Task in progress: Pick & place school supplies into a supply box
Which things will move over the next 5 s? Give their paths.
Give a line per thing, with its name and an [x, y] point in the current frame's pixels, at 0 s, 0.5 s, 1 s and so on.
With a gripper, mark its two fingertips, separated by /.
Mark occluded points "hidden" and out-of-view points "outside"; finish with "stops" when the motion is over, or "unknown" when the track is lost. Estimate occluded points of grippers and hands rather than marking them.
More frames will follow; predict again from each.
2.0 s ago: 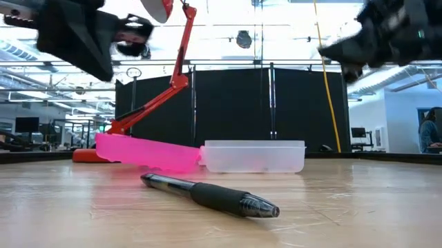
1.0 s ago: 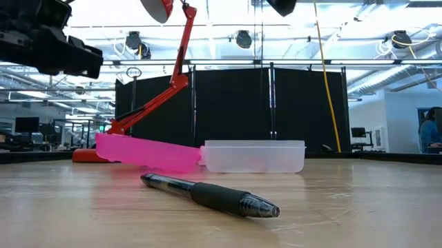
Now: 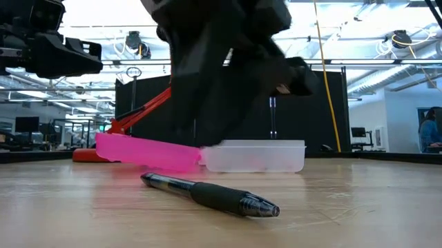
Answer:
black pen: [210, 196] [210, 196] [217, 197] [261, 197] [342, 193] [394, 189] [395, 165] [373, 128] [282, 72] [242, 108] hidden
robot's right gripper: [178, 134]/[203, 147] [177, 185]/[212, 196] outside/[294, 246] outside outside outside outside [418, 190]/[418, 189] [278, 78]/[281, 79] [234, 120]/[237, 121] [225, 149]/[228, 150]

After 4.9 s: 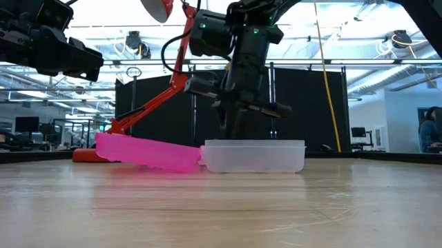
robot's left gripper: [104, 60]/[102, 60] [104, 60]/[102, 59] [105, 56]/[103, 55] [98, 40]/[96, 39] [108, 40]/[108, 40] [92, 31]/[92, 31] [93, 32]/[93, 32] [98, 51]/[98, 51] [111, 72]/[111, 72] [113, 72]/[113, 72] [114, 70]/[112, 69]
robot's right gripper: [225, 149]/[227, 150] [216, 146]/[220, 148] [235, 151]/[244, 153] [221, 61]/[224, 63] [278, 29]/[278, 29] [321, 41]/[321, 41] [329, 69]/[329, 69] [334, 73]/[334, 73] [334, 84]/[334, 84] [335, 89]/[335, 89] [337, 96]/[337, 96]

